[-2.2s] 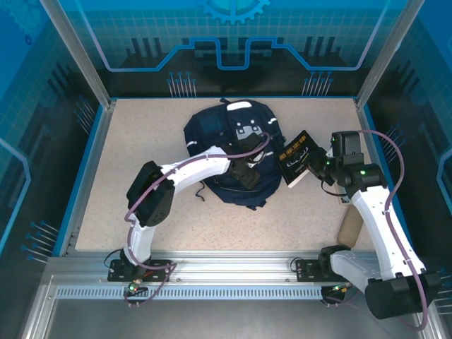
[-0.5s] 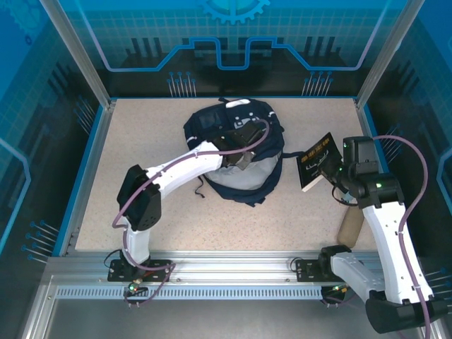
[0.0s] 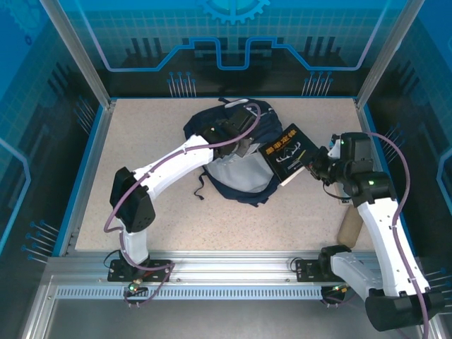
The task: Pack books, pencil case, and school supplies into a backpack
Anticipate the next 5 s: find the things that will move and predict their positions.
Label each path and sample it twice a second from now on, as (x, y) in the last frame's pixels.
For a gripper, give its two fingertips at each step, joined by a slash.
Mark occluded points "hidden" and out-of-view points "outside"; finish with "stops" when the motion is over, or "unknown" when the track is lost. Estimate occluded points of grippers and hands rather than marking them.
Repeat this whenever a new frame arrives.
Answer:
black book with gold lettering: (289, 154) (269, 165) (259, 157) (249, 150) (241, 142) (238, 140) hidden hidden hidden hidden hidden
left gripper: (242, 155)/(246, 148) (245, 151)/(250, 144) (245, 151)/(250, 144) (245, 151)/(250, 144) (243, 151)/(248, 144) (240, 153)/(245, 145) (240, 158)/(245, 149) (236, 164)/(241, 154) (222, 177)/(224, 165) (211, 187)/(211, 174) (210, 184)/(211, 174)
right gripper: (299, 159)/(303, 154) (280, 168)/(284, 163) (267, 161)/(271, 157) (256, 155)/(260, 151) (250, 153)/(254, 148) (253, 158)/(253, 150) (267, 172)/(263, 159) (274, 176)/(274, 168) (265, 174)/(268, 165) (258, 173)/(262, 164) (255, 176)/(259, 167)

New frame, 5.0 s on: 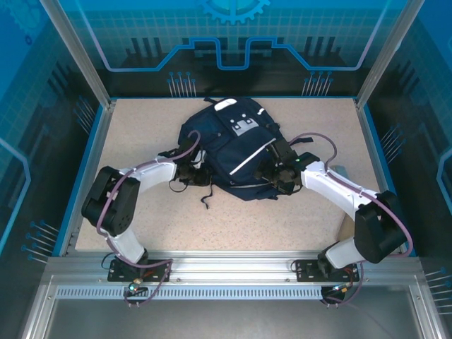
left gripper: (210, 184)/(211, 174) (211, 183)/(212, 174) (210, 183)/(211, 175) (209, 183)/(210, 178) (218, 190)/(219, 183) (227, 196)/(229, 188) (235, 199)/(237, 190) (237, 191)/(238, 178) (227, 185)/(226, 172) (219, 181)/(217, 168) (219, 184)/(217, 173)
right gripper: (255, 176)/(259, 167) (255, 177)/(259, 169) (254, 178)/(257, 171) (253, 180)/(256, 174) (251, 183)/(254, 177) (248, 186)/(251, 180) (247, 188)/(250, 182) (249, 186)/(252, 179) (239, 190)/(239, 180) (230, 192)/(229, 182) (228, 193)/(227, 182)

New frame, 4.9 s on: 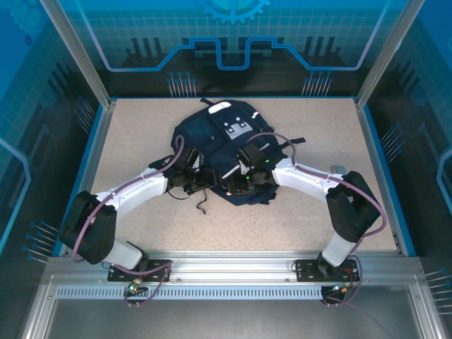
navy blue backpack: (227, 151) (227, 151) (227, 151) (227, 151) (227, 151) (227, 151) (227, 151) (226, 151) (224, 151) (220, 152) (216, 154)
left gripper: (220, 184)/(218, 172) (218, 188)/(215, 177) (220, 189)/(217, 179) (221, 189)/(218, 180) (221, 187)/(218, 181) (219, 184)/(216, 178) (217, 188)/(214, 184) (217, 188)/(214, 183) (211, 183)/(208, 179) (194, 176)/(191, 171) (181, 183)/(178, 177)
right gripper: (228, 193)/(227, 182) (227, 194)/(227, 183) (226, 194)/(225, 184) (229, 194)/(228, 186) (228, 192)/(227, 186) (228, 190)/(227, 184) (228, 190)/(227, 185) (238, 190)/(238, 184) (250, 190)/(249, 183) (222, 190)/(221, 183) (194, 189)/(193, 183)

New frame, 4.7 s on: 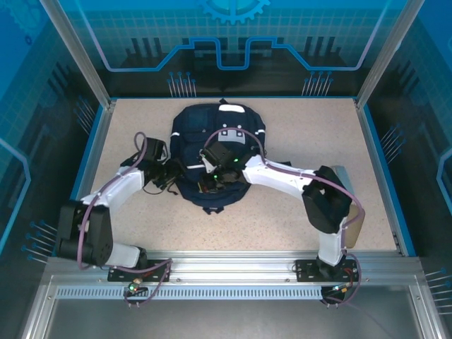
navy blue backpack: (218, 154) (215, 154) (215, 154) (215, 154) (216, 153) (211, 152) stops
left gripper: (184, 174)/(181, 168) (179, 189)/(176, 183) (182, 189)/(179, 184) (185, 190)/(182, 185) (186, 188)/(184, 183) (180, 179)/(176, 171) (182, 176)/(176, 168) (186, 181)/(181, 175) stops
right gripper: (200, 190)/(198, 184) (191, 189)/(189, 182) (200, 191)/(198, 185) (209, 194)/(207, 188) (232, 189)/(231, 182) (208, 189)/(206, 181) (196, 189)/(195, 181) (198, 189)/(197, 182) (214, 188)/(213, 181) (234, 179)/(233, 172) (242, 170)/(242, 163)

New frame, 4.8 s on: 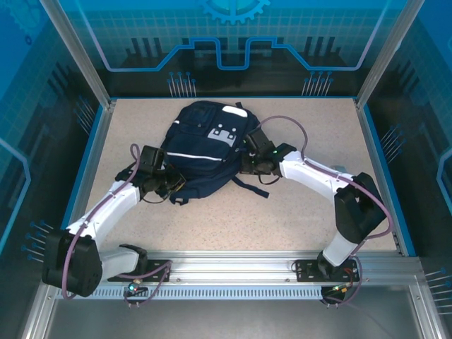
navy blue backpack: (208, 150) (207, 150) (207, 150) (208, 150) (220, 157) (230, 162) (232, 162) (231, 162) (229, 160) (227, 160) (224, 163)
left gripper: (185, 182)/(182, 177) (184, 182)/(181, 177) (183, 183)/(180, 178) (182, 184)/(179, 179) (190, 176)/(186, 166) (218, 179)/(219, 165) (244, 194)/(251, 181) (248, 199)/(258, 188) (245, 197)/(255, 186) (237, 195)/(246, 185) (229, 197)/(238, 188)
right gripper: (242, 170)/(242, 163) (242, 168)/(242, 162) (243, 168)/(242, 162) (242, 170)/(240, 163) (258, 171)/(257, 161) (273, 166)/(274, 154) (276, 162)/(280, 150) (277, 162)/(282, 151) (277, 163)/(282, 152) (269, 159)/(274, 147) (257, 157)/(259, 145)

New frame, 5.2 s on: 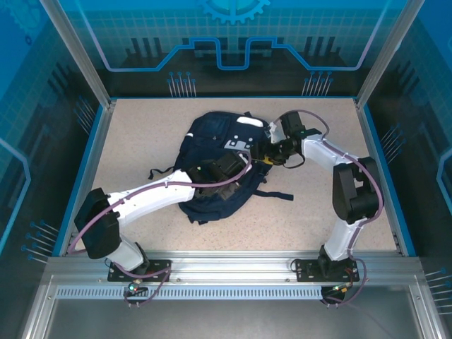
left gripper: (226, 198)/(235, 189) (225, 198)/(234, 189) (226, 198)/(235, 189) (227, 198)/(236, 189) (230, 197)/(239, 187) (238, 191)/(246, 180) (230, 194)/(239, 182) (225, 200)/(234, 190) (221, 195)/(232, 186) (220, 190)/(231, 181) (219, 187)/(230, 179)
right gripper: (252, 159)/(252, 147) (252, 163)/(251, 152) (253, 167)/(252, 157) (253, 170)/(253, 161) (253, 175)/(254, 168) (256, 179)/(257, 173) (267, 162)/(268, 155) (266, 165)/(267, 157) (263, 168)/(264, 159) (259, 172)/(259, 162) (255, 177)/(253, 167)

